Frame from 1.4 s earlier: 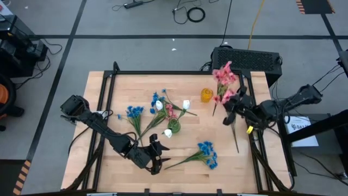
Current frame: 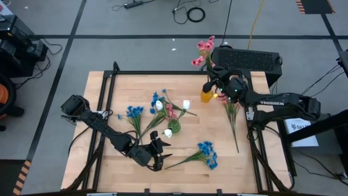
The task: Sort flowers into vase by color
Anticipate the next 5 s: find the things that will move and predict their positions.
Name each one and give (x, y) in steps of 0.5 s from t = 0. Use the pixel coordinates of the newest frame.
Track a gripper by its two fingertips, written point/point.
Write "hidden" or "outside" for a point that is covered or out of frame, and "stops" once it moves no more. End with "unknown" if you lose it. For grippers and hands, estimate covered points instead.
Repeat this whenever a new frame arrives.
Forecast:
robot's right gripper: (207, 68)/(207, 68) (204, 72)/(204, 72) (204, 75)/(205, 75) (203, 77)/(206, 75) (206, 79)/(212, 75) (216, 93)/(222, 89) (225, 112)/(231, 109) (225, 117)/(232, 113) (229, 120)/(237, 115) (228, 121)/(235, 118) (227, 119)/(228, 118)

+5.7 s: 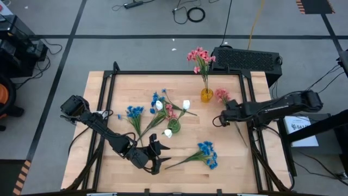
pink flower bunch: (228, 107) (226, 86) (222, 75) (218, 83) (235, 80) (240, 78) (238, 72) (235, 66) (227, 65) (222, 65) (220, 65)
robot's left gripper: (170, 149)/(171, 158) (170, 149)/(171, 158) (171, 149)/(171, 158) (173, 147)/(174, 156) (175, 142)/(176, 151) (175, 141)/(176, 150) (176, 138)/(178, 146) stops
robot's right gripper: (231, 114)/(231, 114) (228, 98)/(228, 98) (224, 86)/(224, 86) (215, 97)/(215, 97) (225, 91)/(225, 90) (228, 87)/(228, 86) (227, 78)/(227, 78) (225, 76)/(225, 76) (220, 74)/(220, 74) (217, 75)/(217, 75) (215, 77)/(215, 77)

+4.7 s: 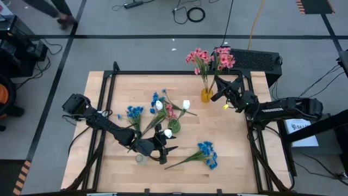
pink flower bunch: (160, 119) (160, 119) (160, 119) (160, 119) (160, 119) (160, 119) (160, 119) (160, 119) (160, 118) (158, 116) (155, 109)
robot's left gripper: (176, 137)/(178, 146) (176, 137)/(178, 146) (176, 137)/(178, 146) (176, 137)/(178, 146) (168, 138)/(169, 147) (151, 128)/(155, 135) (149, 125)/(153, 131) (146, 122)/(150, 127) (146, 124)/(150, 129) (147, 124)/(147, 124) (143, 120)/(143, 120)
robot's right gripper: (215, 76)/(215, 76) (215, 77)/(215, 77) (215, 78)/(218, 76) (210, 82)/(217, 78) (213, 87)/(221, 82) (211, 95)/(217, 89) (211, 105)/(216, 97) stops

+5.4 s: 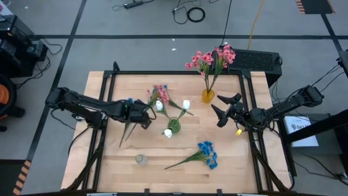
pink flower bunch: (153, 103) (148, 87) (143, 71) (129, 62) (113, 73) (144, 96) (155, 109) (159, 117) (160, 116) (180, 114) (200, 112)
robot's left gripper: (143, 113)/(143, 113) (142, 102)/(142, 103) (143, 88)/(143, 88) (143, 77)/(143, 77) (142, 92)/(142, 92) (166, 106)/(166, 106) (172, 117)/(172, 117) (173, 120)/(173, 120) (174, 119)/(174, 120) (174, 110)/(174, 120) (169, 117)/(170, 130)
robot's right gripper: (211, 105)/(217, 96) (211, 105)/(217, 97) (211, 105)/(217, 97) (212, 106)/(217, 98) (212, 111)/(216, 101) (204, 124)/(206, 110) (181, 130)/(183, 115) (171, 128)/(173, 114) (172, 122)/(172, 119) (178, 115)/(178, 115) (212, 103)/(212, 103)

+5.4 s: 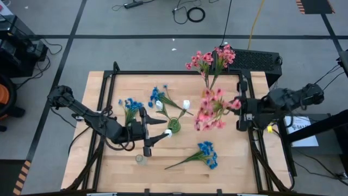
pink flower bunch: (215, 110) (218, 90) (219, 79) (217, 77) (214, 76) (211, 76) (207, 75) (210, 75) (209, 75) (207, 75) (204, 77)
robot's right gripper: (218, 106)/(218, 106) (212, 96)/(212, 96) (217, 84)/(217, 84) (216, 85)/(216, 85) (215, 84)/(215, 84) (212, 85)/(212, 85) (211, 85)/(211, 85) (213, 84)/(215, 82) (211, 86)/(215, 83) (211, 88)/(219, 81) (211, 91)/(218, 85)

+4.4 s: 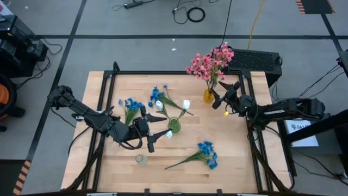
pink flower bunch: (220, 63) (220, 63) (220, 63) (220, 63) (220, 63) (220, 62) (216, 61) (212, 59) stops
pink flower bunch: (208, 75) (205, 77) (202, 79) (202, 80) (204, 81) (212, 83) (216, 86) (219, 90) (221, 91) stops
robot's right gripper: (211, 88)/(218, 81) (212, 90)/(219, 83) (207, 93)/(211, 88) (208, 87)/(210, 85) (212, 84)/(212, 84) (219, 85)/(219, 85) (220, 88)/(220, 88) (220, 89)/(223, 86) (225, 91)/(231, 86) (227, 92)/(233, 87) (230, 87)/(235, 82)

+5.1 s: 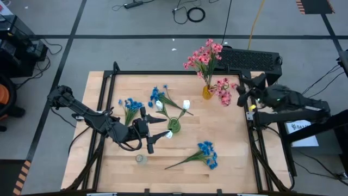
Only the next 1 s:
robot's left gripper: (167, 119)/(170, 131) (167, 120)/(170, 131) (163, 137)/(163, 150)
robot's right gripper: (232, 84)/(237, 79) (231, 93)/(231, 85) (208, 113)/(209, 104)

